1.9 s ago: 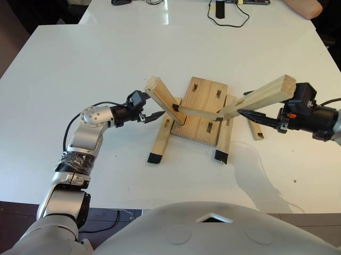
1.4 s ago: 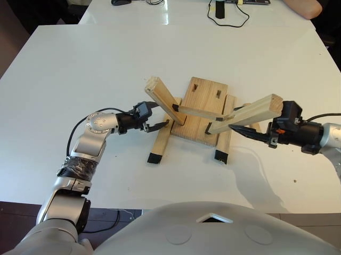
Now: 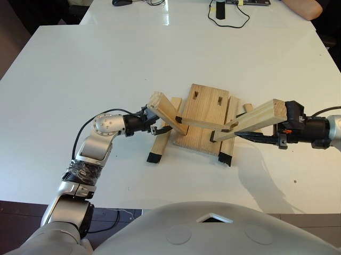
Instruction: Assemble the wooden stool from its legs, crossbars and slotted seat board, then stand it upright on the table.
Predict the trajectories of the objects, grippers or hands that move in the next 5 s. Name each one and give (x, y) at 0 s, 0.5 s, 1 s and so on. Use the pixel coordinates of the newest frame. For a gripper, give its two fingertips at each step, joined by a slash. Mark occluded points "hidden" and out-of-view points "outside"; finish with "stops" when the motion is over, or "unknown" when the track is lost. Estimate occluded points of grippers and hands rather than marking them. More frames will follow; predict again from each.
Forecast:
slotted wooden seat board: (203, 118) (201, 123) (198, 124) (196, 123) (195, 124) (195, 124) (195, 124) (196, 123) (197, 122) stops
wooden stool leg: (169, 115) (166, 124) (165, 127) (166, 125) (166, 124) (166, 126) (169, 125) (168, 124) (169, 125) (169, 125) (172, 126)
wooden stool leg: (246, 122) (245, 129) (239, 133) (238, 126) (237, 125) (237, 125) (238, 124) (240, 124) (241, 124) (242, 125) (245, 125)
short wooden crossbar: (202, 125) (201, 131) (200, 133) (200, 129) (199, 128) (199, 129) (201, 128) (202, 128) (202, 128) (203, 129) (206, 129)
left gripper: (167, 110)/(174, 127) (173, 111)/(174, 134) (173, 112)/(172, 135) (172, 112)/(172, 135) (172, 113)/(172, 135) (171, 114)/(171, 136) (166, 112)/(170, 134) (163, 109)/(168, 130) (164, 109)/(169, 130) (165, 109)/(169, 129) (168, 113)/(172, 133)
right gripper: (236, 116)/(234, 133) (232, 123)/(231, 141) (226, 126)/(225, 145) (224, 121)/(225, 138) (221, 122)/(222, 138) (219, 123)/(221, 139) (222, 123)/(222, 139) (226, 105)/(222, 123) (229, 57)/(216, 82) (231, 10)/(210, 40) (283, 2)/(261, 7)

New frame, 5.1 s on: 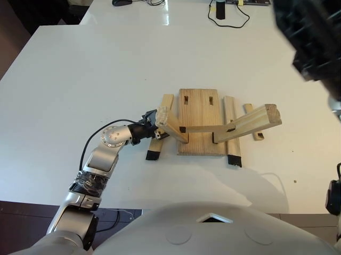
slotted wooden seat board: (200, 121) (200, 121) (200, 121) (200, 121) (200, 121) (201, 121) (201, 121) (201, 122) (200, 119) (203, 107) (202, 104)
wooden stool leg: (173, 126) (172, 126) (171, 126) (170, 123) (169, 120) (170, 120) (170, 120) (170, 120) (172, 116) (178, 102) (176, 99)
wooden stool leg: (246, 125) (244, 125) (244, 125) (242, 125) (241, 124) (241, 124) (240, 124) (239, 123) (239, 119) (241, 102) (240, 100)
short wooden crossbar: (207, 129) (206, 128) (206, 128) (204, 127) (203, 126) (203, 125) (203, 125) (203, 125) (204, 121) (208, 106) (206, 104)
wooden stool leg: (160, 127) (160, 127) (159, 127) (159, 127) (160, 127) (159, 126) (148, 125) (139, 124) stops
wooden stool leg: (232, 131) (231, 131) (232, 131) (231, 131) (231, 131) (234, 131) (252, 132) (266, 134) stops
short wooden crossbar: (254, 122) (253, 122) (253, 122) (253, 122) (253, 122) (255, 122) (265, 123) (273, 123) stops
left gripper: (168, 114)/(172, 133) (168, 114)/(172, 133) (168, 114)/(172, 133) (163, 111)/(169, 130) (156, 106)/(166, 125) (148, 103)/(162, 119) (137, 101)/(153, 114) (133, 103)/(150, 115) (157, 117)/(171, 130) (157, 99)/(172, 110) (118, 73)/(142, 80)
right gripper: (293, 0)/(272, 0) (238, 35)/(224, 55) (241, 41)/(227, 61) (265, 35)/(246, 50) (263, 64)/(243, 72) (244, 109)/(228, 115) (268, 106)/(248, 114) (277, 110)/(256, 119) (240, 127)/(223, 134) (251, 106)/(233, 112) (289, 97)/(267, 95)

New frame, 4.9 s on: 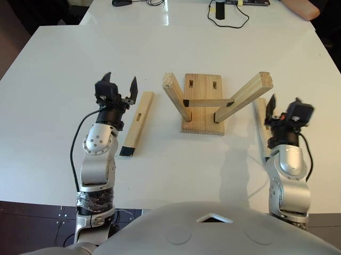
slotted wooden seat board: (203, 104) (198, 106) (207, 112) (210, 118) (207, 111) (202, 104) (200, 103) (198, 107) (197, 112) (193, 127) (192, 129)
wooden stool leg: (178, 99) (170, 101) (186, 112) (201, 124) (218, 115) (221, 107) (219, 104) (226, 108) (235, 112) (241, 100) (240, 93)
wooden stool leg: (242, 99) (232, 103) (252, 112) (264, 113) (264, 89) (257, 71) (254, 68) (250, 70) (246, 72) (207, 69) (197, 67)
short wooden crossbar: (208, 103) (200, 106) (216, 116) (229, 122) (239, 107) (237, 94) (233, 92) (234, 92) (237, 92) (221, 89) (215, 85)
left gripper: (111, 72)/(135, 76) (148, 78)/(168, 94) (170, 72)/(184, 98) (189, 86)/(200, 112) (193, 91)/(205, 111) (187, 72)/(198, 92) (181, 74)/(184, 95) (182, 84)/(180, 104) (184, 94)/(180, 113) (198, 107)/(200, 128) (168, 79)/(177, 99)
right gripper: (297, 98)/(274, 94) (259, 92)/(237, 97) (258, 115)/(240, 125) (232, 151)/(225, 167) (236, 131)/(229, 145) (232, 120)/(223, 134) (217, 134)/(211, 149) (215, 136)/(208, 152) (215, 135)/(208, 151) (232, 118)/(221, 130) (238, 115)/(226, 127)

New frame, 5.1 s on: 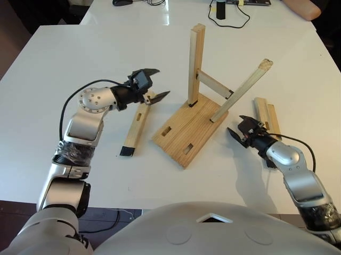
slotted wooden seat board: (192, 129) (191, 130) (198, 124) (199, 125) (198, 124) (197, 124) (197, 125) stops
wooden stool leg: (240, 92) (237, 87) (224, 71) (224, 71) (223, 71) (222, 71) (223, 71) (223, 73) (222, 73) (223, 74) (226, 72)
wooden stool leg: (196, 67) (188, 68) (173, 70) (173, 71) (172, 71) (171, 71) (171, 72) stops
short wooden crossbar: (214, 84) (210, 82) (198, 75) (198, 76) (197, 76) (196, 76) (197, 76) (198, 79) (197, 78) (197, 80) (199, 79)
left gripper: (160, 71)/(170, 91) (167, 105)/(169, 124) (172, 110)/(176, 130) (153, 69)/(166, 81) (138, 18)/(159, 20) outside outside (188, 0)/(205, 0) outside (190, 0)/(207, 0) outside
right gripper: (239, 116)/(227, 127) (226, 116)/(216, 128) (227, 101)/(216, 113) (220, 112)/(209, 124) (202, 119)/(193, 132) (195, 114)/(186, 127) (192, 112)/(184, 125) (193, 112)/(185, 125) (192, 112)/(184, 126) (193, 113)/(184, 126) (240, 119)/(227, 130)

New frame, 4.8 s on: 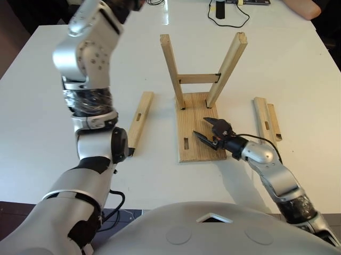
wooden stool leg: (267, 133) (267, 133) (262, 131) (257, 130) stops
short wooden crossbar: (274, 122) (275, 123) (271, 120) (271, 120) (271, 119) (271, 115) (284, 42) (228, 35) (204, 69) (199, 85) (188, 88)
left gripper: outside (101, 57)/(117, 59) (124, 67)/(139, 71) (130, 71)/(145, 75) (134, 77)/(148, 81) (133, 82)/(147, 85) (146, 57)/(162, 67) (195, 60)/(204, 87) (210, 65)/(216, 92) (212, 68)/(216, 88) (200, 73)/(203, 88)
right gripper: (203, 118)/(193, 131) (296, 122)/(278, 128) (287, 127)/(270, 132) (281, 121)/(265, 127) (278, 120)/(265, 125) (281, 121)/(271, 125) (294, 63)/(283, 68) (250, 58)/(244, 74) (228, 83)/(226, 100) (222, 95)/(222, 111) (219, 97)/(218, 113)

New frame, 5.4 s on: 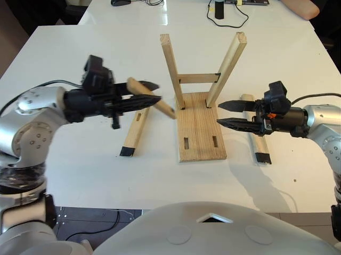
wooden stool leg: (137, 124) (137, 124) (142, 124) (143, 124) (143, 124) (143, 125) (144, 126) (143, 126) (143, 127) (143, 129) (143, 130)
short wooden crossbar: (152, 98) (115, 120) (123, 122) (129, 114) (132, 108) (134, 110) (136, 111) (137, 111) (136, 112) (134, 115) (133, 117)
left gripper: (159, 87)/(162, 98) (122, 112)/(125, 122) (130, 113)/(132, 123) (135, 105)/(138, 114) (138, 99)/(140, 108) (141, 101)/(143, 110) (144, 103)/(145, 112) (145, 103)/(147, 111) (144, 107)/(147, 116) (142, 113)/(147, 125) (141, 117)/(147, 131)
right gripper: (218, 106)/(216, 121) (217, 111)/(214, 125) (218, 113)/(214, 127) (217, 113)/(214, 127) (217, 113)/(213, 127) stops

